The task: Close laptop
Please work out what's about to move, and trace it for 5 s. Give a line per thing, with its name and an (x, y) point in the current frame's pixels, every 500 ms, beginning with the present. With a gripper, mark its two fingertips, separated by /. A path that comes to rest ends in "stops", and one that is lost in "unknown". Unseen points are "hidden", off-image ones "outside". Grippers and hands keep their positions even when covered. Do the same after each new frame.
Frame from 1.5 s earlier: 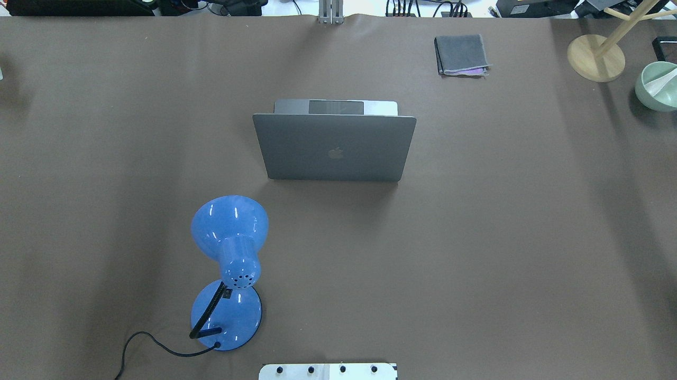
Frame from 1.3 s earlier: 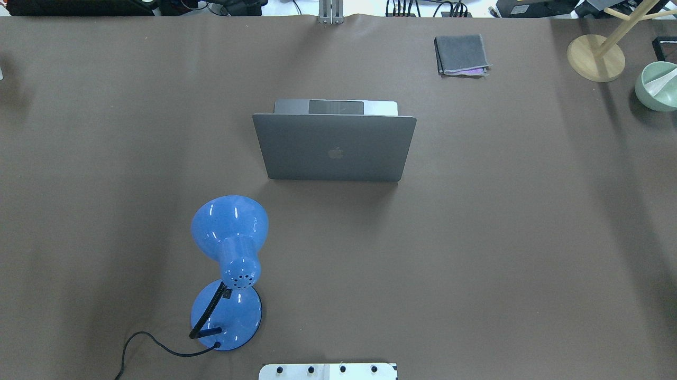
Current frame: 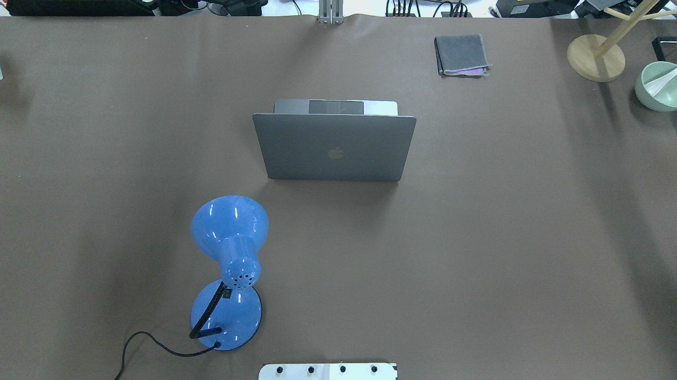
robot's left gripper: outside outside outside/(20, 81) (63, 82)/(91, 93) (126, 105)/(154, 112) (183, 133)/(191, 134) (242, 160)/(242, 160) (267, 155)/(267, 155) (282, 150)/(282, 150) (285, 146)/(285, 146) (283, 135)/(283, 135)
robot's right gripper: outside outside (667, 110)/outside (601, 108)/(637, 110) (534, 119)/(567, 125) (499, 142)/(502, 143) (465, 155)/(465, 155) (437, 165)/(437, 165) (423, 162)/(423, 162) (420, 154)/(420, 154) (415, 147)/(415, 147)

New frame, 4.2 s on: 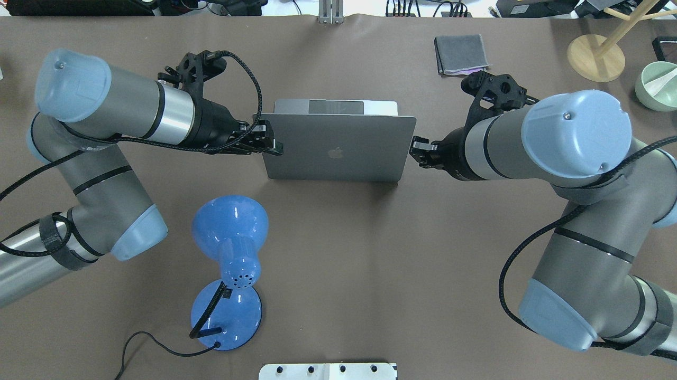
robot's left gripper: (283, 149)/(283, 149) (286, 143)/(286, 143) (280, 131)/(280, 131) (274, 123)/(274, 123) (274, 109)/(274, 109) (273, 106)/(273, 106) (277, 103)/(277, 103) (278, 95)/(278, 95) (280, 86)/(280, 86) (282, 79)/(282, 79) (276, 83)/(276, 83)
robot's right gripper: (421, 158)/(421, 158) (418, 150)/(418, 150) (414, 146)/(414, 146) (413, 147)/(413, 147) (406, 143)/(406, 143) (409, 123)/(409, 123) (401, 110)/(401, 110) (390, 104)/(390, 104) (388, 100)/(388, 100) stops

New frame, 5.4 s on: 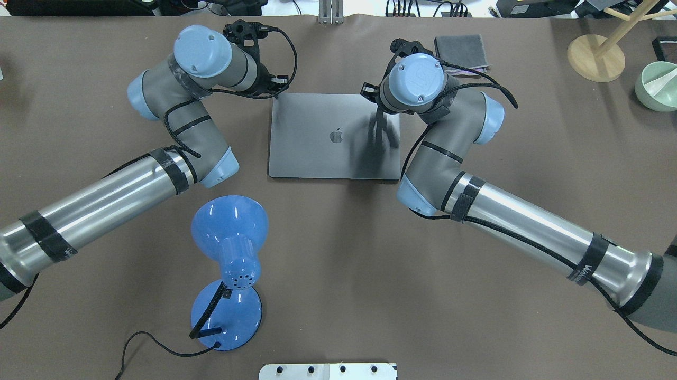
robot's left gripper: (276, 91)/(276, 91) (277, 98)/(277, 98) (281, 103)/(281, 103) (281, 103)/(281, 103) (292, 89)/(292, 89) (279, 76)/(279, 76) (197, 59)/(197, 59) (70, 51)/(70, 51) outside outside outside
robot's right gripper: (382, 103)/(382, 103) (380, 106)/(380, 106) (381, 108)/(381, 108) (380, 107)/(380, 107) (375, 88)/(375, 88) (424, 83)/(424, 83) (510, 85)/(510, 85) (625, 107)/(625, 107) outside outside outside

